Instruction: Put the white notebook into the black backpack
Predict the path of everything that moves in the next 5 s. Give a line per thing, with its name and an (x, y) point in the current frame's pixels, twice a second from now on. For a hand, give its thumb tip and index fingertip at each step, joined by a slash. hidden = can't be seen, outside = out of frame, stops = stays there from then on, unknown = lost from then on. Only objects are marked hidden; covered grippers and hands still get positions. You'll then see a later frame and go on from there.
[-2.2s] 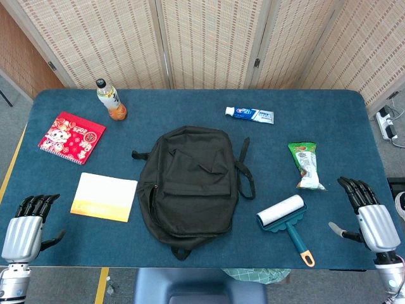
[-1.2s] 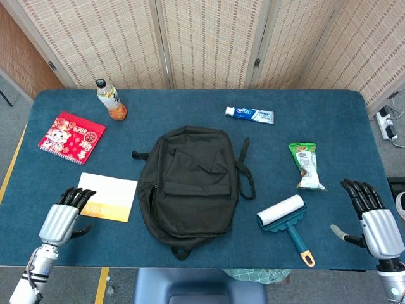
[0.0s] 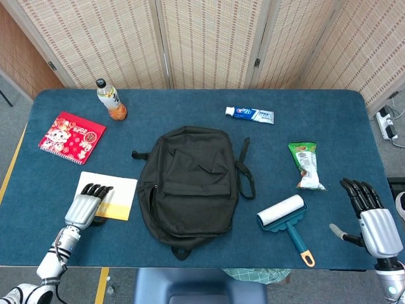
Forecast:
white and yellow notebook: (104, 196) (104, 196) (105, 195) (105, 192) (105, 184) (105, 177) (103, 175) (99, 174) (97, 175) (111, 182) (128, 191)
left robot hand: (106, 218)/(113, 187) (106, 217)/(112, 186) (107, 215)/(112, 188) (108, 211)/(112, 193) (103, 202)/(107, 184) (99, 192)/(100, 176) (95, 189)/(92, 176) (92, 192)/(89, 186) (92, 197)/(88, 193) (101, 204)/(98, 201) (113, 212)/(111, 208)
right robot hand: (330, 225)/(340, 181) (330, 225)/(341, 182) (331, 226)/(343, 183) (332, 227)/(343, 184) (333, 227)/(345, 184) (334, 227)/(346, 184) (335, 227)/(347, 184) (335, 227)/(346, 184) (325, 228)/(333, 185) (281, 234)/(277, 197) (228, 243)/(211, 212)

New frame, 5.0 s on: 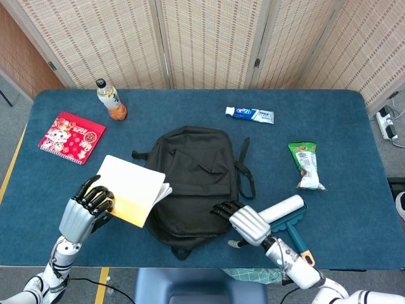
white and yellow notebook: (128, 191) (127, 190) (126, 190) (124, 190) (130, 198) (148, 209) (168, 206) (180, 216) (186, 218) (182, 205) (180, 201)
left robot hand: (113, 212)/(111, 208) (112, 212)/(110, 208) (111, 212)/(109, 209) (108, 213)/(106, 209) (114, 218)/(110, 216) (131, 226)/(127, 224) (152, 224)/(149, 223) (166, 231)/(163, 230) (174, 230)/(171, 229) (169, 215)/(166, 213) (169, 208)/(167, 206)
right robot hand: (228, 243)/(211, 212) (221, 232)/(205, 204) (217, 225)/(204, 199) (206, 215)/(198, 197) (201, 186)/(197, 174) (193, 168)/(193, 158) (190, 163)/(190, 154) (188, 161)/(189, 153) (185, 164)/(185, 155) (182, 171)/(182, 161) (181, 175)/(181, 163)

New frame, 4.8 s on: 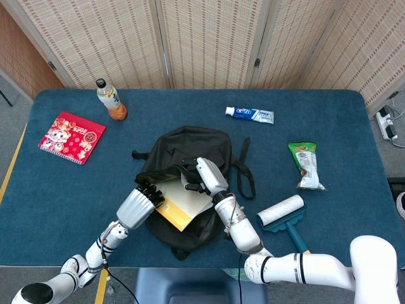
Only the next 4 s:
white and yellow notebook: (178, 199) (183, 198) (187, 186) (187, 179) (189, 182) (189, 182) hidden hidden hidden
left robot hand: (163, 205)/(159, 203) (176, 205)/(173, 202) (184, 193)/(180, 187) (179, 186)/(177, 179) (177, 196)/(181, 179) (140, 220)/(145, 196) (109, 215)/(111, 193) (88, 218)/(87, 193) (67, 221)/(64, 192)
right robot hand: (182, 174)/(182, 163) (180, 177)/(180, 165) (177, 182)/(177, 168) (178, 182)/(178, 168) (184, 173)/(184, 162) (189, 184)/(188, 167) (204, 223)/(199, 179) (263, 221)/(266, 178) (322, 218)/(333, 178)

